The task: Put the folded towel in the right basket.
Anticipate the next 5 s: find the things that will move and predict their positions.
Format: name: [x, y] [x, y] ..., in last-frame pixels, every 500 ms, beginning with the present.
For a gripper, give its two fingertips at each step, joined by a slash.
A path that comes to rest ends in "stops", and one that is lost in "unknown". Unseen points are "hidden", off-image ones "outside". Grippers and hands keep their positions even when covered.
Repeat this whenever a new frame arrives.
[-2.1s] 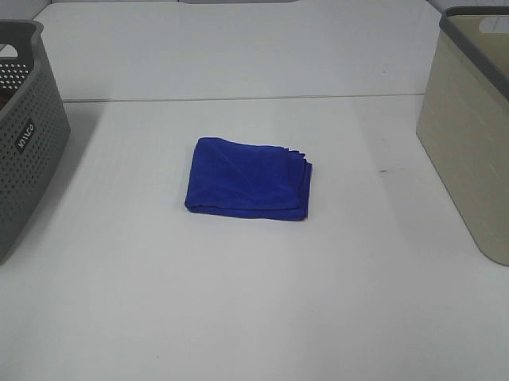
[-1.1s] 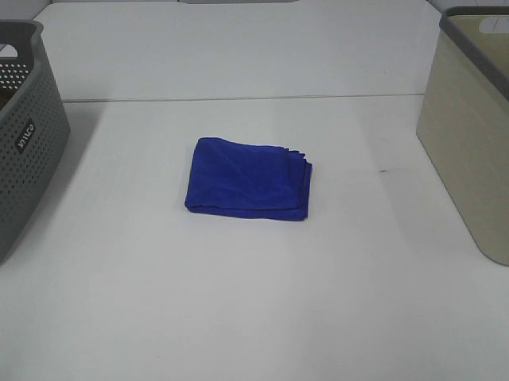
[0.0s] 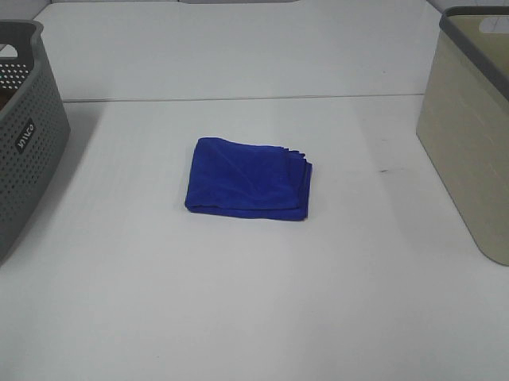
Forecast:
folded blue towel: [248, 179] [248, 179] [248, 179] [248, 179] [248, 179] [248, 179] [248, 179] [243, 180] [234, 173] [334, 104] [434, 35]
black robot gripper: outside outside outside outside outside [317, 109]/[373, 139] [290, 139]/[343, 165] [271, 158]/[320, 185] [227, 164]/[268, 186] outside outside

